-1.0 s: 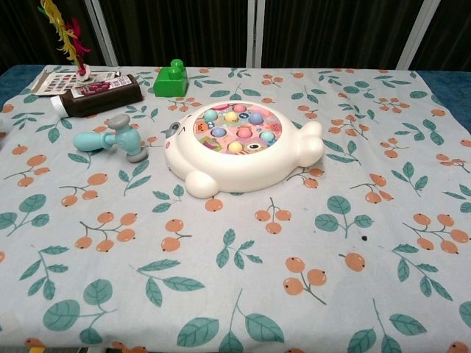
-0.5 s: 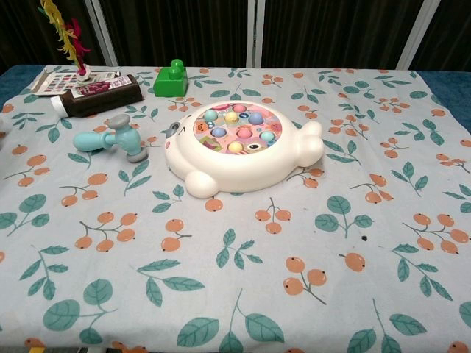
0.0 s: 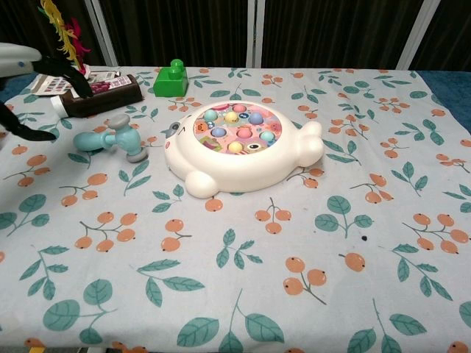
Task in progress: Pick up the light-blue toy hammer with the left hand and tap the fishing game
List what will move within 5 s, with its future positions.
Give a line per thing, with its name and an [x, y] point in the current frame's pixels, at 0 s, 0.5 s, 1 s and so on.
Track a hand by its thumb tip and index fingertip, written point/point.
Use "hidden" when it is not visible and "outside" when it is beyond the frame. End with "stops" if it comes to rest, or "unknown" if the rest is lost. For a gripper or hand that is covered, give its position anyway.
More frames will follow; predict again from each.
light-blue toy hammer: [113, 139] [113, 139] [113, 139] [113, 138] [114, 135] [130, 105] [182, 68] [194, 83] [189, 77] [170, 94] [123, 98]
five-fingered robot hand: [54, 137]/[91, 95] [103, 146]/[124, 115] [115, 147]/[130, 120] [117, 145]/[127, 118] [118, 140]/[125, 115] [137, 111]/[144, 82] [188, 75]/[199, 43] [202, 92]/[214, 63] [197, 85]/[208, 56] [179, 101]/[189, 73] [132, 104]/[140, 76]

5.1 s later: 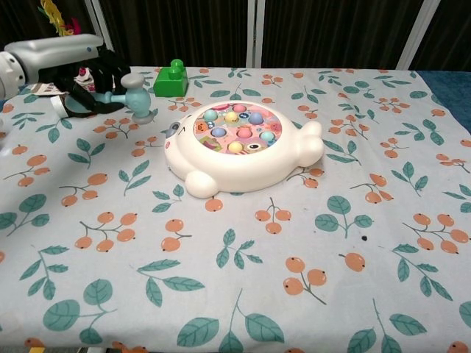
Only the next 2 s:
light-blue toy hammer: [114, 99] [116, 132] stops
five-fingered robot hand: [123, 105]/[130, 76] [122, 137]/[129, 110] [116, 147]/[127, 114] [88, 114]/[111, 61] outside

